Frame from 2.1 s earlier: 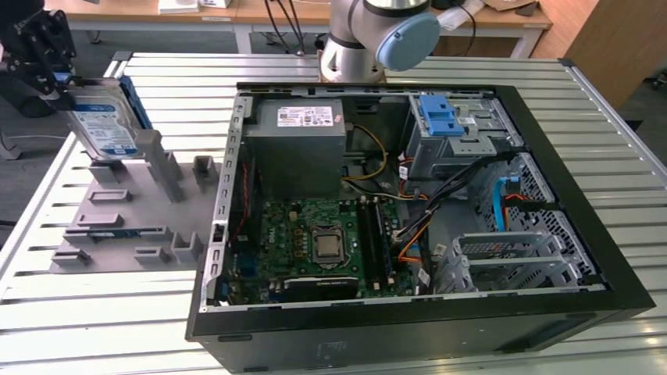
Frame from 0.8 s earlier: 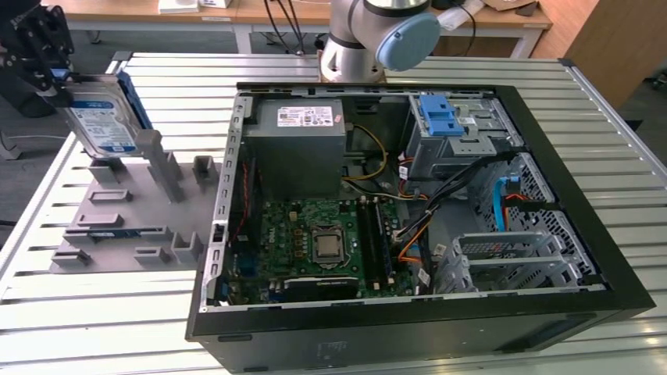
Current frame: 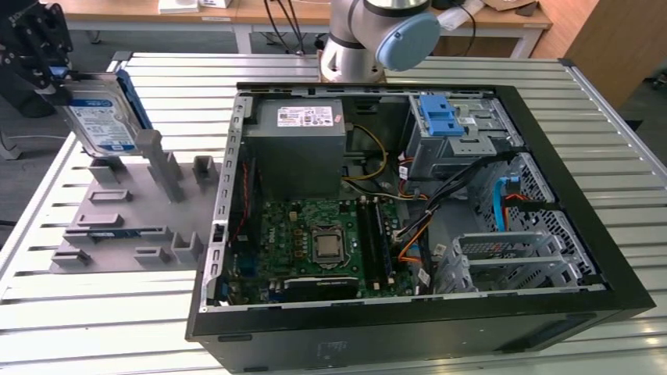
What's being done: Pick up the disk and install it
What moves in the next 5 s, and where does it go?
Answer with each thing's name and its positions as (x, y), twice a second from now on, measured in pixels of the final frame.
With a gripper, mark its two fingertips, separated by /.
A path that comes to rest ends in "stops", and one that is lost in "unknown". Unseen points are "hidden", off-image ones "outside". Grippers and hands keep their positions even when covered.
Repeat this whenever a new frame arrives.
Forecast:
hard disk in blue caddy: (103, 114) (102, 112) (102, 111) (101, 109) (101, 109) (100, 107) (99, 106) stops
gripper: (72, 91)/(63, 104) (71, 90)/(62, 102) (70, 88)/(61, 101) (69, 87)/(60, 99) (68, 85)/(59, 98) (67, 84)/(58, 97) (66, 83)/(57, 95) stops

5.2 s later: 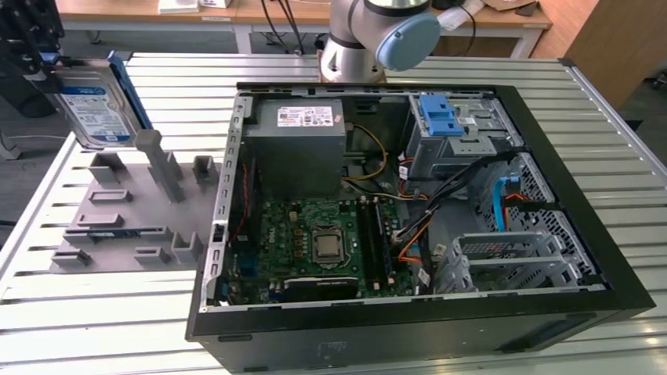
gripper: (64, 78)/(54, 91) (63, 77)/(53, 90) (62, 76)/(52, 88) (61, 74)/(52, 87) (60, 73)/(51, 86) (59, 72)/(50, 84) (59, 70)/(49, 83) stops

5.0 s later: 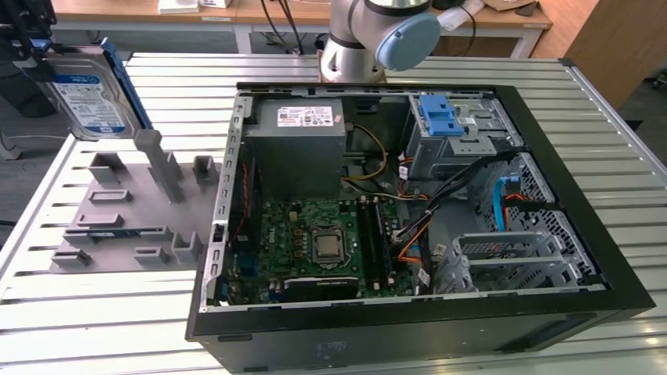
gripper: (56, 67)/(46, 79) (56, 66)/(46, 79) (55, 65)/(45, 78) (55, 64)/(45, 77) (54, 63)/(44, 76) (53, 62)/(43, 75) (53, 61)/(43, 74) (52, 60)/(42, 73) (51, 59)/(41, 72) stops

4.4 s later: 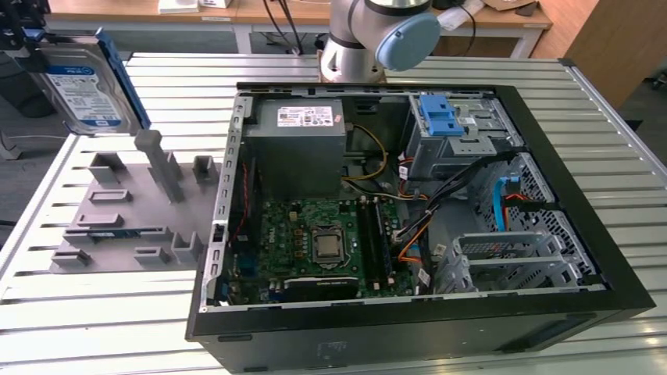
hard disk in blue caddy: (88, 83) (87, 82) (86, 80) (85, 79) (85, 78) (84, 77) (83, 76) (82, 75) (82, 74) stops
gripper: (51, 58)/(40, 71) (49, 56)/(39, 68) (48, 54)/(38, 67) (47, 53)/(37, 66) (47, 52)/(36, 64) (46, 50)/(35, 63) (45, 49)/(34, 62) (45, 49)/(34, 61) stops

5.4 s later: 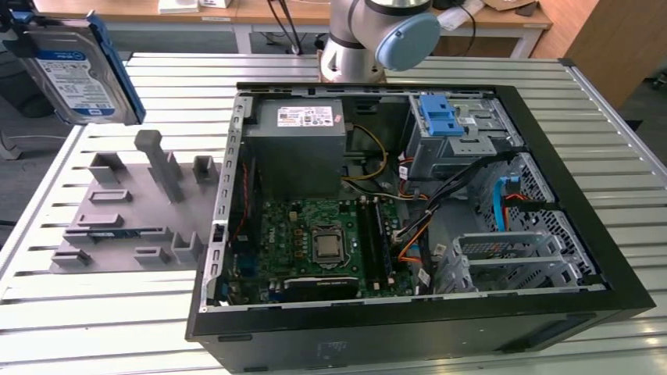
hard disk in blue caddy: (79, 70) (78, 68) (78, 66) (77, 65) (76, 63) (75, 61) (74, 60) (73, 58) (72, 55) stops
gripper: (41, 43)/(30, 55) (40, 41)/(29, 54) (39, 39)/(27, 52) (38, 38)/(26, 50) (36, 36)/(25, 48) (35, 34)/(24, 46) (34, 32)/(22, 44) (32, 29)/(21, 42) (31, 27)/(19, 39) (29, 24)/(17, 36) (27, 22)/(15, 34)

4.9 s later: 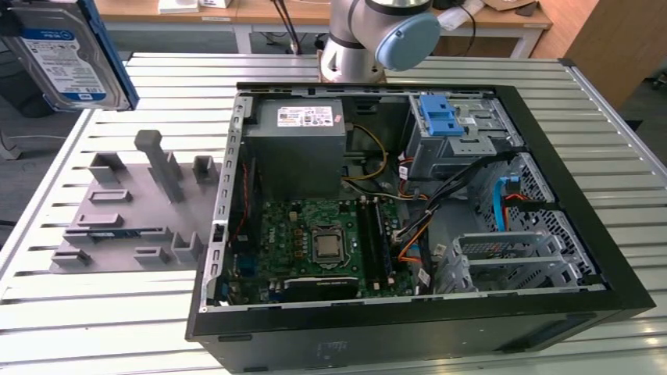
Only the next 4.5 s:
hard disk in blue caddy: (70, 51) (69, 50) (68, 48) (67, 47) (67, 45) (66, 43) (64, 41) (63, 36) (58, 29) (54, 21)
gripper: (28, 22)/(16, 34) (26, 20)/(14, 32) (25, 18)/(13, 30) (24, 17)/(12, 29) (23, 15)/(10, 27) (22, 13)/(9, 25) (20, 10)/(7, 22) (17, 6)/(4, 17) outside outside

